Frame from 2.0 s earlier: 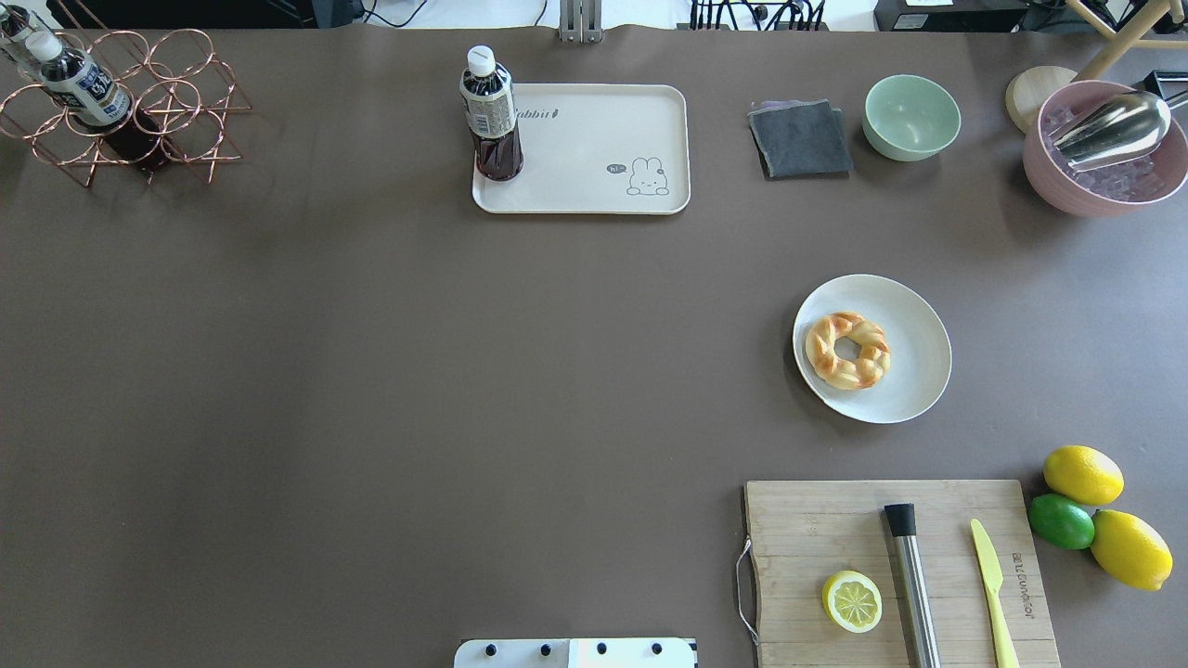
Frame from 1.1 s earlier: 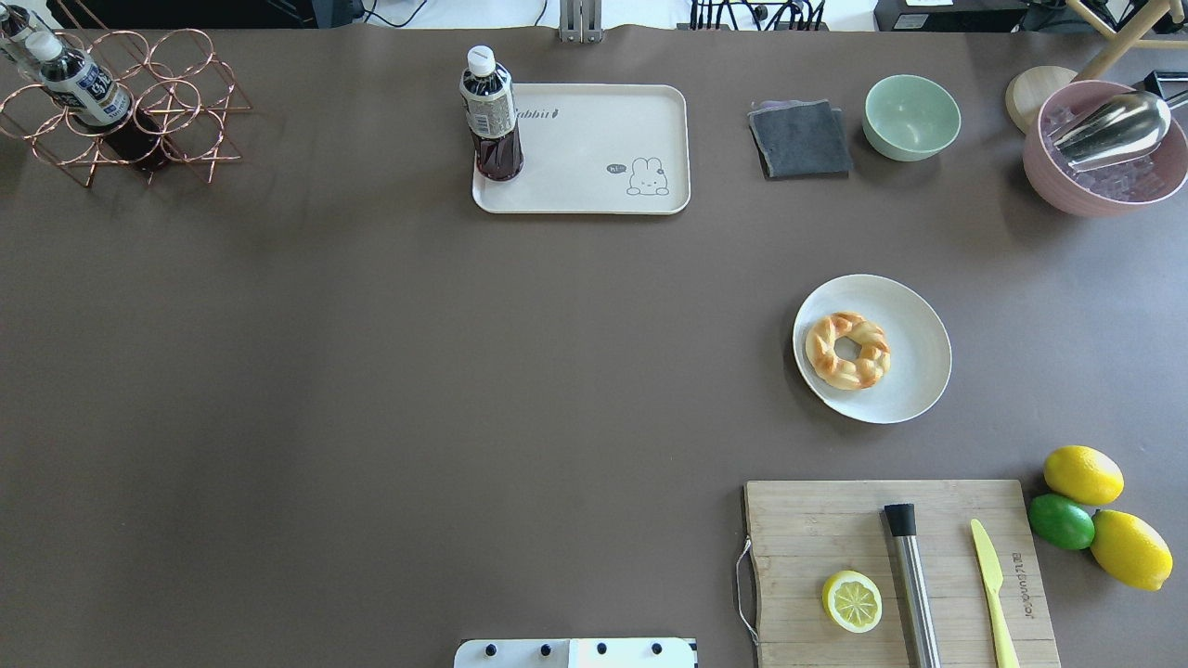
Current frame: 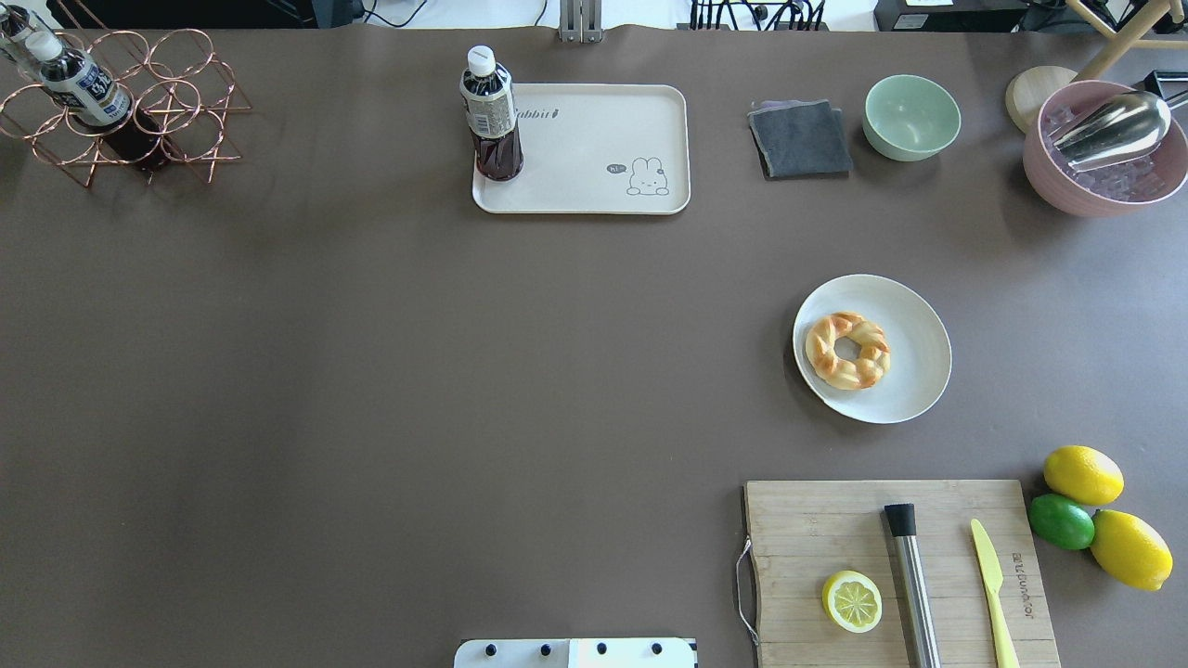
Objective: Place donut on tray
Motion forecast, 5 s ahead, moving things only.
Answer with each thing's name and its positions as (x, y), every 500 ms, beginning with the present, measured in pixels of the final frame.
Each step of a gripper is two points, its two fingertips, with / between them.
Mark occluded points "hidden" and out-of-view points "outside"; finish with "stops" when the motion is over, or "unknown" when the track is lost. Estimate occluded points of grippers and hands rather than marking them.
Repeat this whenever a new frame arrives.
black robot gripper: outside outside outside outside outside outside (1117, 241)/(1186, 262) (1041, 269)/(1115, 290) (965, 307)/(1033, 329) (945, 327)/(1013, 348) (919, 337)/(986, 357)

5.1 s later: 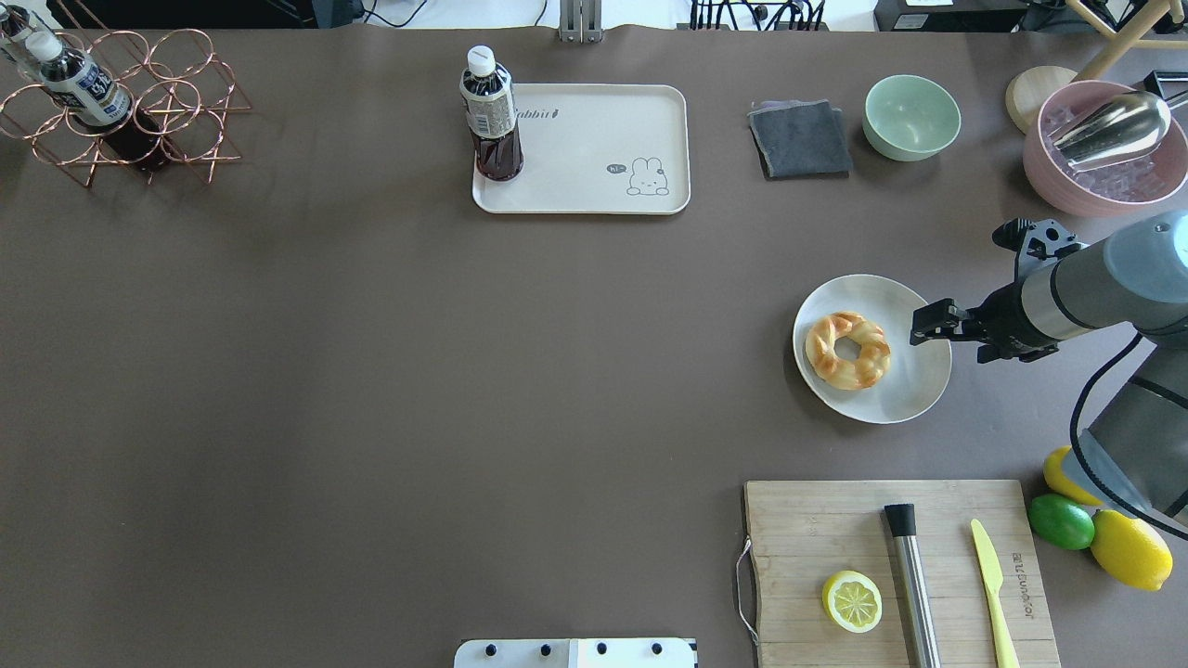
white round plate: (872, 349) (872, 349) (859, 336) (842, 284) (824, 228) (775, 185) (698, 154) (620, 123) (610, 125) (609, 132) (610, 136)
golden twisted donut: (848, 351) (848, 351) (833, 337) (814, 285) (795, 228) (748, 184) (676, 151) (603, 119) (593, 120) stops
black robot gripper: (911, 340)/(978, 360) (917, 350)/(950, 362) (922, 349)/(935, 354) (908, 304)/(918, 308) (892, 253)/(901, 258) (839, 213)/(847, 219) (752, 185)/(759, 191) (664, 156)/(670, 163) (652, 158)/(657, 165) (650, 164)/(656, 171) (644, 155)/(662, 178)

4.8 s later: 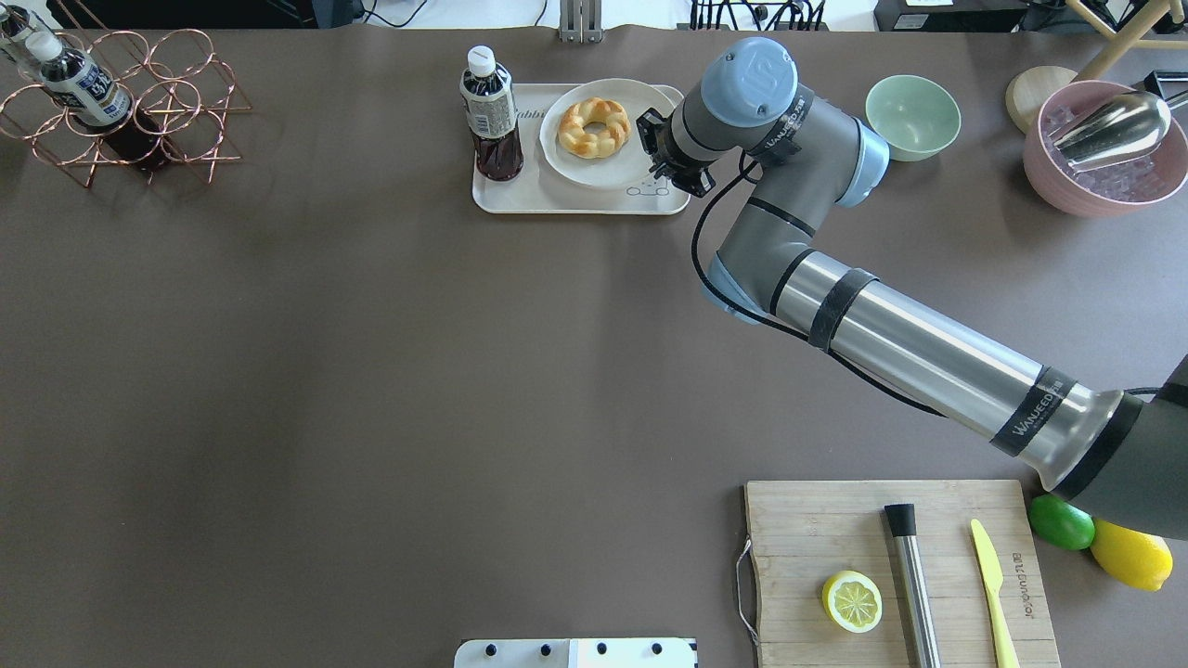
black robot gripper: (650, 165)/(655, 173) (641, 139)/(671, 178) (657, 102)/(707, 161) (759, 112)/(817, 166) (893, 187)/(970, 231) (1078, 229)/(1176, 245) outside outside outside outside outside

